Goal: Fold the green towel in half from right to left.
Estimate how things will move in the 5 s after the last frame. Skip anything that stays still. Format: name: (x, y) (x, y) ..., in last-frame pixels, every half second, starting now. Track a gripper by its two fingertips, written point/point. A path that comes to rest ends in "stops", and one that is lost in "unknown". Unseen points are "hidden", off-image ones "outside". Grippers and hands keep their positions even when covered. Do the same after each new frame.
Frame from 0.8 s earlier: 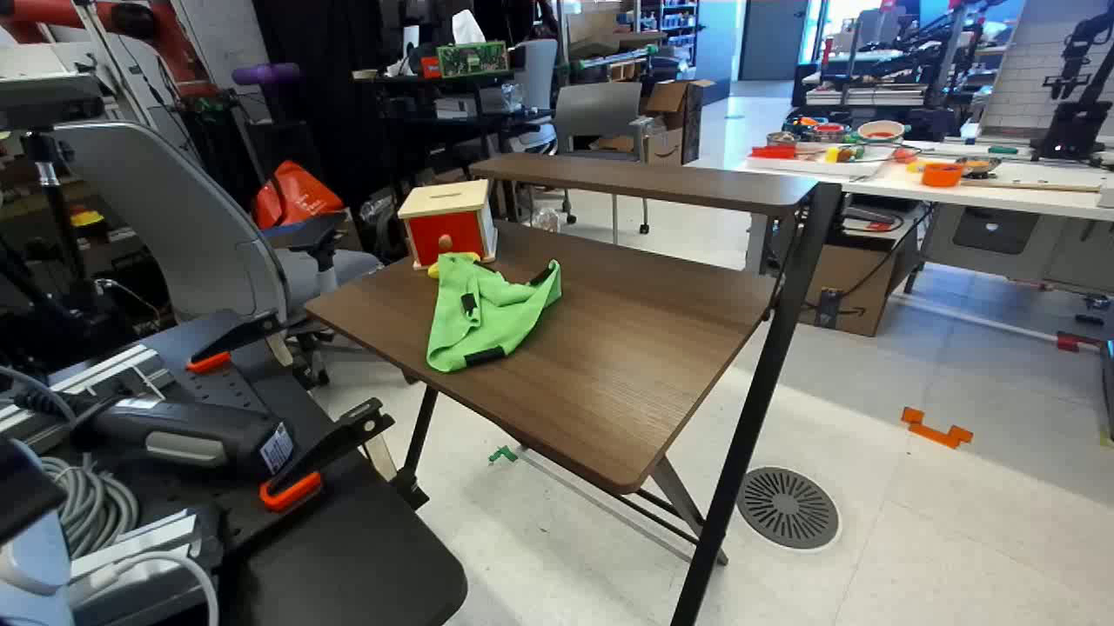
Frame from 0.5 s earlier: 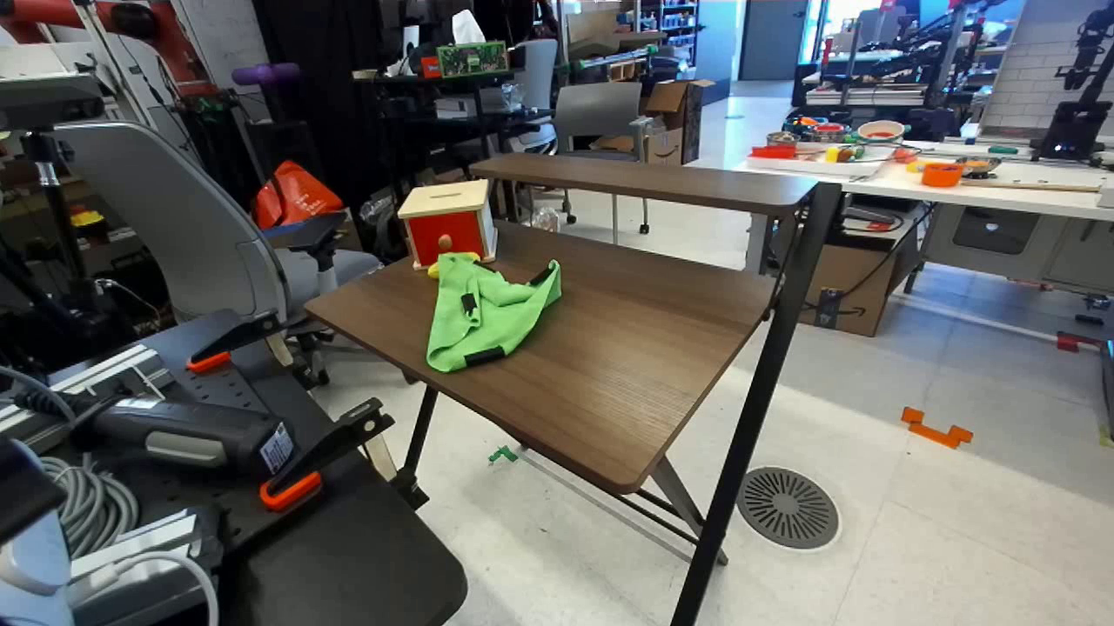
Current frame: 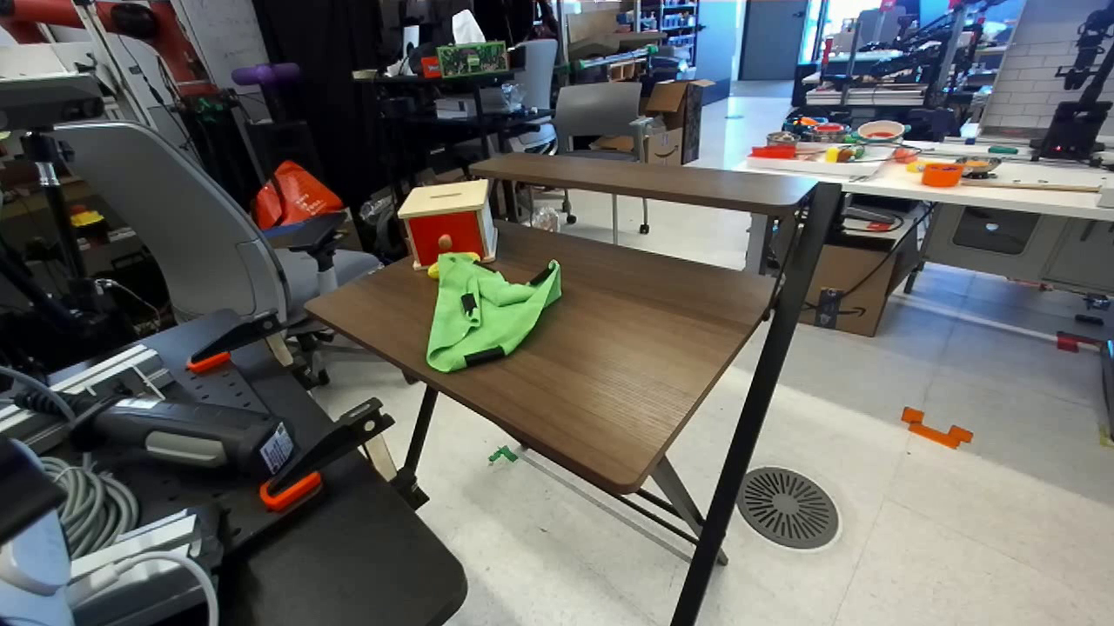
gripper: outside outside (285, 49)/(273, 51) (389, 221)/(387, 203) (438, 329)/(435, 300) (464, 390)/(458, 356) (481, 397)/(475, 361) (478, 389)/(475, 351) (478, 394)/(477, 370) (480, 388)/(479, 379) (480, 392)/(479, 361)

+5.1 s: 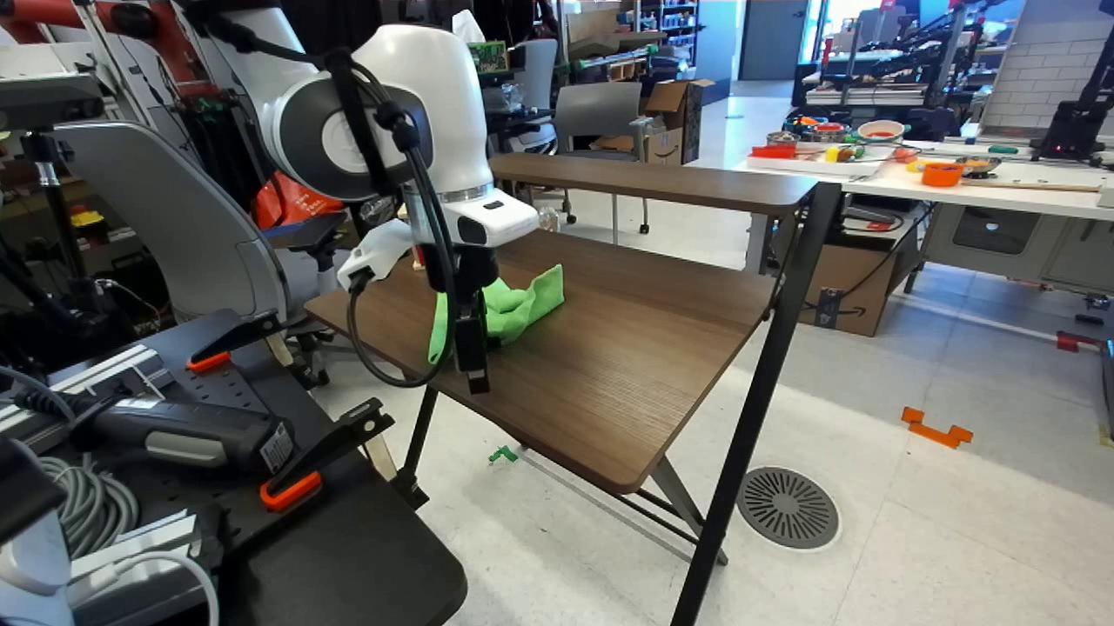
green towel: (489, 309) (489, 308) (489, 308) (489, 309) (489, 311) (498, 315) (512, 321) (522, 324) (510, 317) (498, 310) (491, 306)
gripper: (480, 389)/(479, 354) (479, 382)/(478, 345) (482, 360)/(481, 323) (480, 347)/(478, 311) (474, 364)/(473, 330) (482, 364)/(482, 350) (511, 373)/(511, 371) (519, 318)/(518, 316) (493, 272)/(493, 271) (467, 313)/(466, 311) (474, 294)/(471, 280)

